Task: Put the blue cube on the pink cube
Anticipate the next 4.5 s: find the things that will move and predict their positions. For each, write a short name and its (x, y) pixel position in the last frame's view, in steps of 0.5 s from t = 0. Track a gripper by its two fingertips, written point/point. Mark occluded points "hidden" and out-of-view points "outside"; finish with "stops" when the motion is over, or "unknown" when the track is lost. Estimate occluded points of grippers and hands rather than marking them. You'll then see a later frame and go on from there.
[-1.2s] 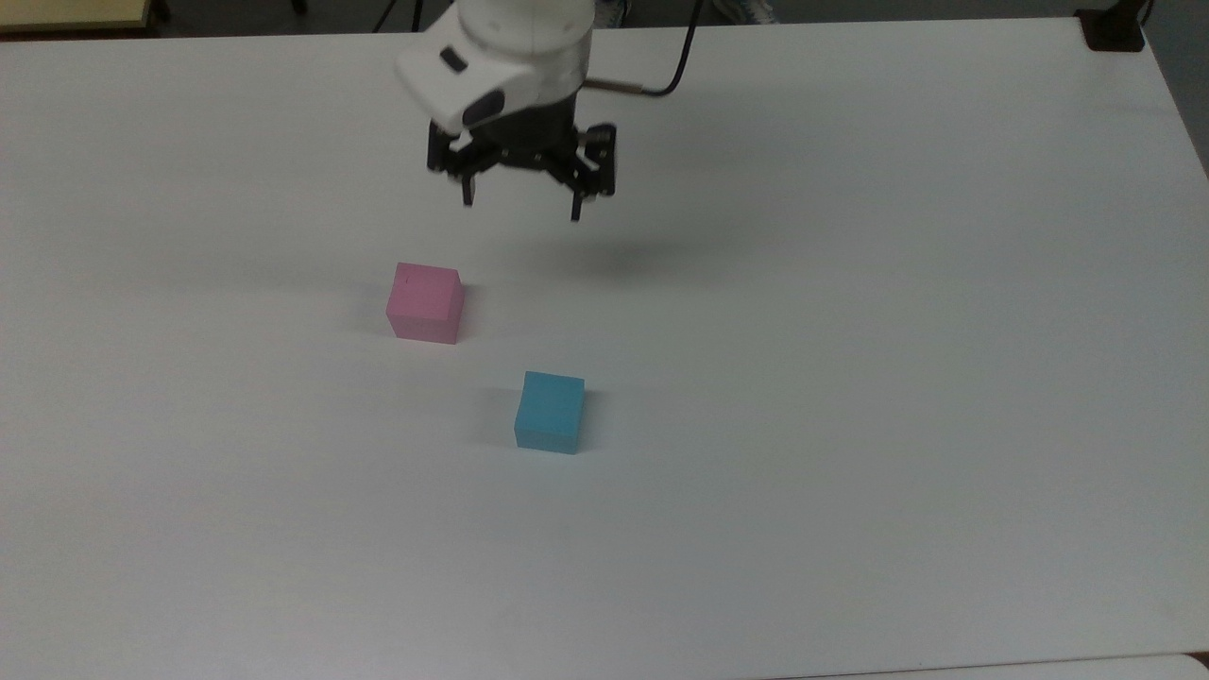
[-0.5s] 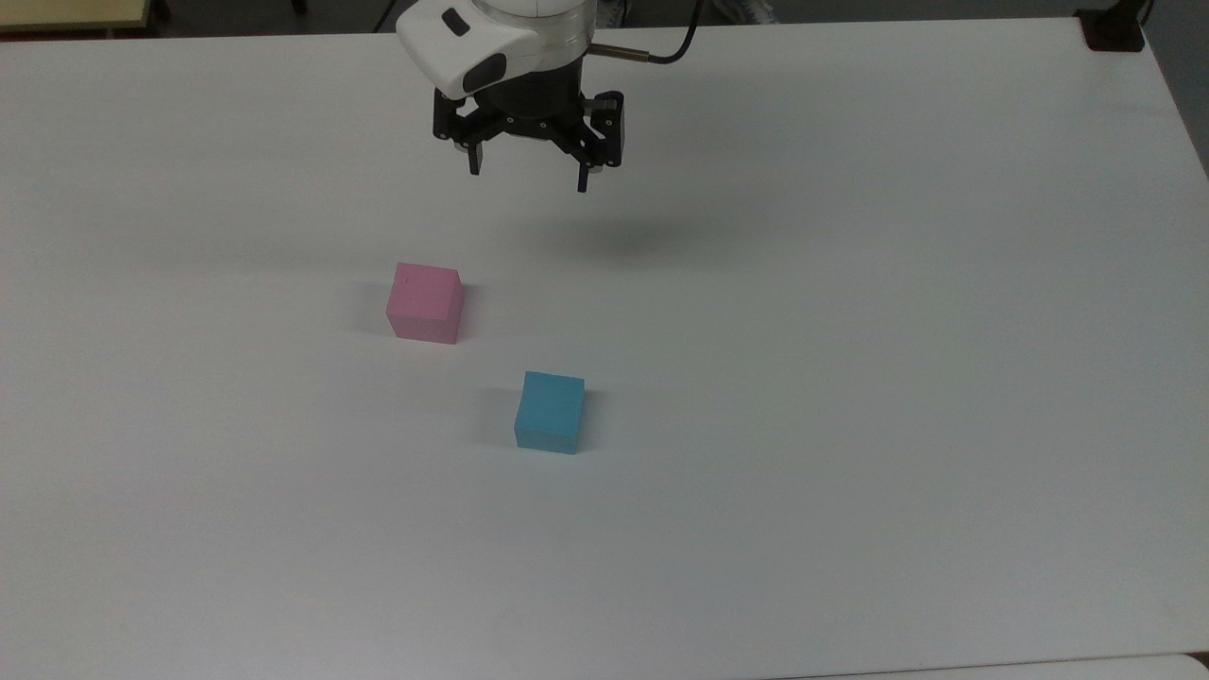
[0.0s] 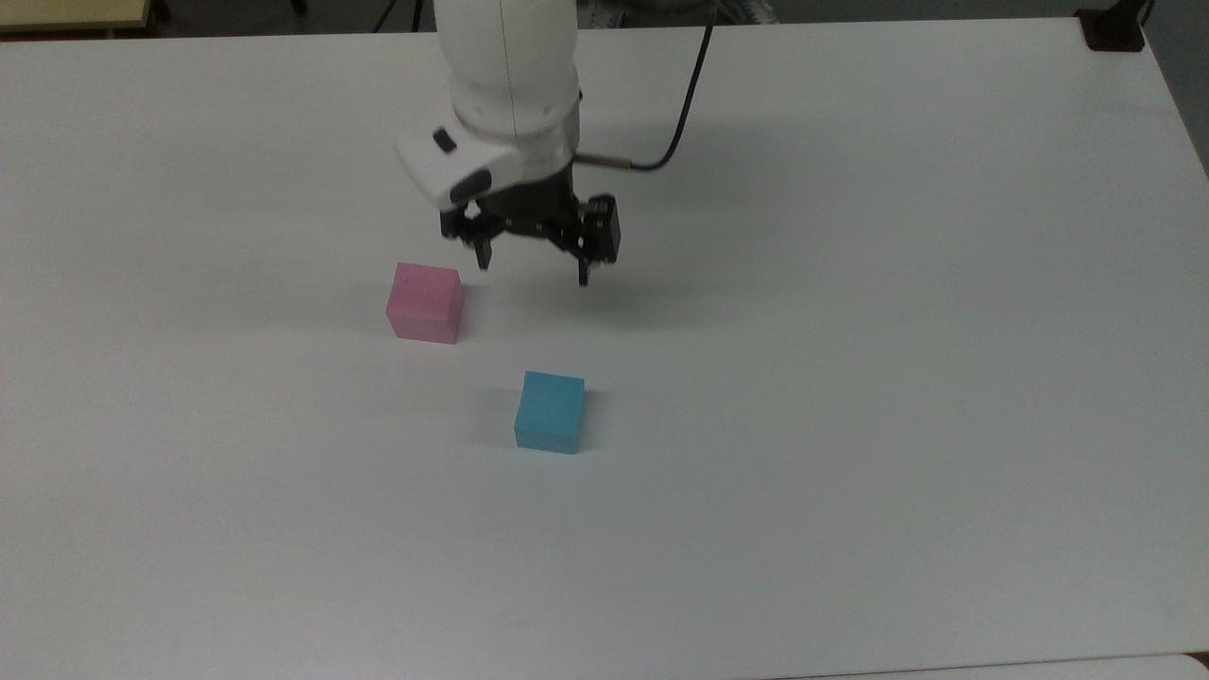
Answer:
blue cube: (550, 412) (550, 412) (549, 414) (544, 416) (542, 415) (536, 415) (495, 364) (437, 297) (412, 277) (410, 276)
gripper: (489, 265)/(580, 279) (492, 353)/(577, 366) (510, 379)/(594, 391) (490, 379)/(577, 393) (499, 387)/(583, 400) (509, 402)/(571, 415) (474, 368)/(530, 378) (415, 287)/(469, 298) (375, 263)/(447, 279) (386, 226)/(477, 245)

